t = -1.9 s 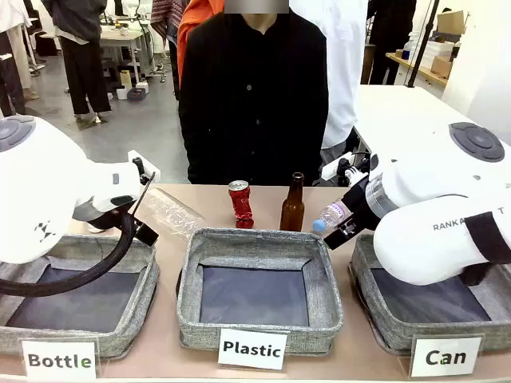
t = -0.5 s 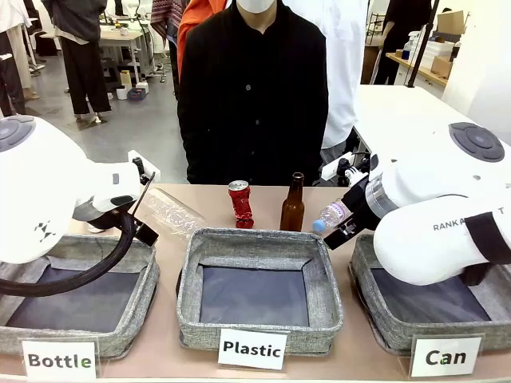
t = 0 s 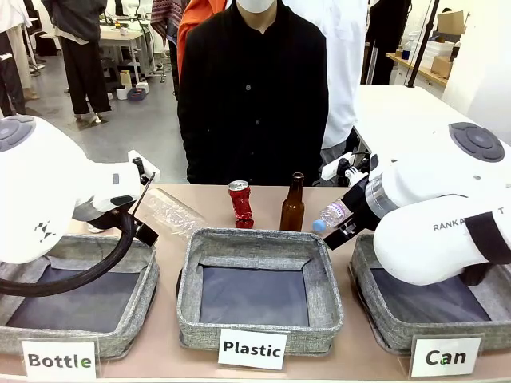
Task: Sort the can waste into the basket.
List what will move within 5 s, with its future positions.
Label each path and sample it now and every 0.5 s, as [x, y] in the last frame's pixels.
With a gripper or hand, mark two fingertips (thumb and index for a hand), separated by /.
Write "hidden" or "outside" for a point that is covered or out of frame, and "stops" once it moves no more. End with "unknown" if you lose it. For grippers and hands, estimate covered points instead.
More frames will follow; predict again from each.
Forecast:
brown glass bottle: [293, 207] [293, 207] [293, 207] [293, 207] [293, 207] [293, 207] [290, 202] [273, 173] [256, 144] [226, 133] [144, 194]
hand on the left: outside outside outside outside outside outside outside outside outside [222, 131]/[225, 149] [163, 197]/[131, 206]
hand on the right: outside outside outside outside outside [280, 175]/[292, 182] [282, 176]/[305, 186] [272, 156]/[286, 166] [263, 136]/[268, 147] [256, 120]/[252, 131] [256, 120]/[244, 132]
robot's left gripper: [153, 243]/[125, 224] [171, 224]/[137, 212] [45, 126]/[27, 145] outside outside outside [27, 183]/[25, 194] [54, 178]/[49, 189] [146, 180]/[138, 183] [124, 134]/[118, 142] outside
robot's right gripper: [353, 224]/[327, 244] [389, 206]/[359, 217] outside outside outside stops

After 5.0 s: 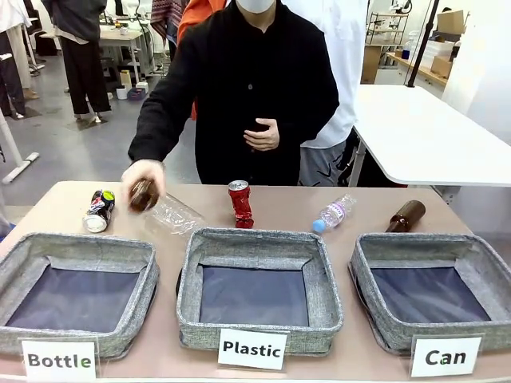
brown glass bottle: [144, 194] [103, 288] [116, 290] stops
small water bottle with blue cap: [335, 213] [335, 213] [335, 213] [335, 213] [335, 213] [335, 213] [335, 213] [334, 214] [329, 191] [291, 243] [290, 264]
hand on the left: [163, 197]/[131, 206] [128, 271]/[88, 278] [151, 196]/[134, 202] outside outside outside outside outside outside outside outside
hand on the right: [256, 120]/[244, 132] [259, 122]/[248, 138] [253, 123]/[242, 140] [244, 125]/[235, 138] [235, 127]/[227, 136] [258, 144]/[256, 152] [289, 165]/[294, 173] [326, 204]/[337, 204] [329, 180]/[343, 191] [292, 223]/[309, 239] [294, 207]/[307, 217]
robot's left gripper: outside outside outside outside [101, 168]/[90, 160] [149, 194]/[143, 181] [151, 190]/[148, 176] [190, 199]/[192, 183] [213, 201]/[213, 185] [212, 197]/[214, 182] [173, 188]/[181, 173]

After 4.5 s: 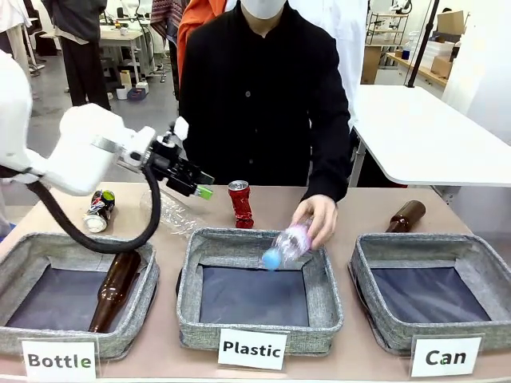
crushed red can: [241, 204] [241, 204] [241, 204] [241, 204] [241, 204] [241, 204] [242, 204] [244, 204] [234, 193] [144, 181] [119, 185]
brown glass bottle: [406, 219] [406, 219] [406, 219] [406, 219] [406, 219] [406, 219] [406, 219] [406, 219] [404, 219] [385, 207] [306, 206]
small water bottle with blue cap: [291, 243] [290, 264] [289, 285] [288, 294] stops
hand on the right: [292, 223]/[309, 239] [294, 207]/[307, 217] [296, 191]/[304, 195] outside outside outside outside [303, 168]/[301, 174] [390, 219]/[415, 223] [375, 207]/[400, 212] [334, 173]/[344, 181]
robot's left gripper: [212, 197]/[214, 182] [173, 188]/[181, 173] [204, 200]/[207, 184] [222, 204]/[221, 189] [238, 208]/[238, 195] [247, 208]/[247, 197] [251, 207]/[251, 204] [250, 208]/[251, 204] [240, 197]/[241, 193] [157, 184]/[163, 180] [53, 207]/[58, 200]

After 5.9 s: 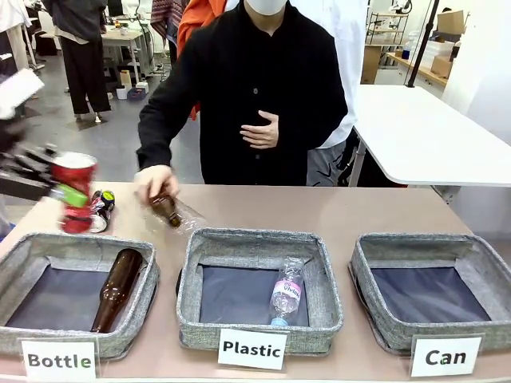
crushed red can: [75, 192] hidden hidden hidden hidden [149, 215] [253, 222] [324, 223] [374, 217] [412, 226] [420, 248]
brown glass bottle: [164, 204] [77, 275] [83, 282] [88, 288] stops
hand on the left: [174, 195]/[152, 199] [101, 255]/[65, 263] [148, 201]/[125, 210] [186, 157]/[172, 168] outside outside outside outside outside outside outside
hand on the right: [259, 112]/[242, 126] [258, 110]/[242, 124] [255, 114]/[240, 128] [251, 117]/[237, 130] [242, 116]/[230, 127] [240, 116]/[228, 127] [244, 117]/[232, 127] [253, 118]/[241, 128] outside outside outside
robot's left gripper: [84, 202]/[91, 195] outside outside outside outside [60, 214]/[64, 205] [291, 232]/[287, 223] [341, 231]/[336, 223] [356, 224]/[351, 215] [442, 249]/[438, 238] [451, 244]/[447, 235]

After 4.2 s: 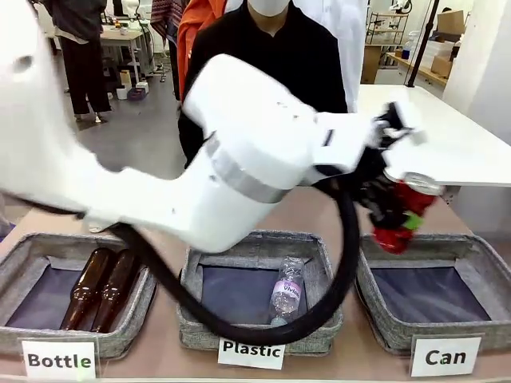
crushed red can: [406, 213] [415, 235] [423, 257] [432, 278] [405, 278] [412, 274] stops
large clear plastic bottle: hidden hidden hidden [177, 215] [190, 194] [212, 172] [216, 172] [239, 255] [240, 263] [242, 271] [244, 279]
hand on the left: outside outside outside [183, 202]/[163, 215] [198, 182]/[172, 197] [224, 165]/[200, 180] outside [240, 215]/[223, 230] outside outside outside
robot's left gripper: [415, 223]/[410, 212] [438, 253]/[435, 244] [461, 245]/[452, 228] [463, 251]/[448, 222] [466, 249]/[448, 217] [471, 248]/[451, 214] [464, 241]/[447, 201] [480, 258]/[472, 218] [501, 243]/[487, 206] [493, 233]/[476, 197] [455, 200]/[426, 173]

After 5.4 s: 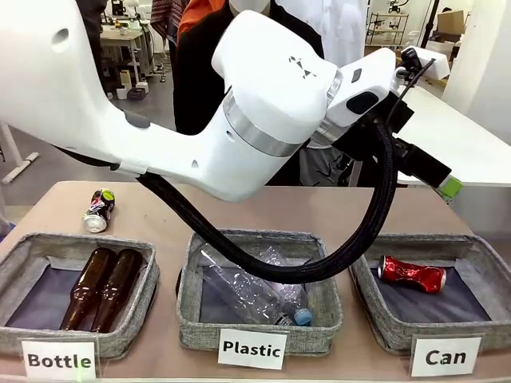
robot's left gripper: [454, 197]/[425, 171] [454, 197]/[425, 171] [458, 189]/[422, 175] [381, 73]/[349, 111] [256, 108]/[244, 153] [256, 108]/[244, 153] [256, 108]/[244, 153] [222, 126]/[219, 172] [130, 122]/[139, 169] [60, 144]/[81, 192] [74, 149]/[92, 197]
robot's right gripper: outside outside outside outside outside [509, 228]/outside [509, 203]/outside [495, 204]/[497, 155] [470, 195]/[471, 143] [418, 184]/[419, 133] [419, 182]/[421, 131]

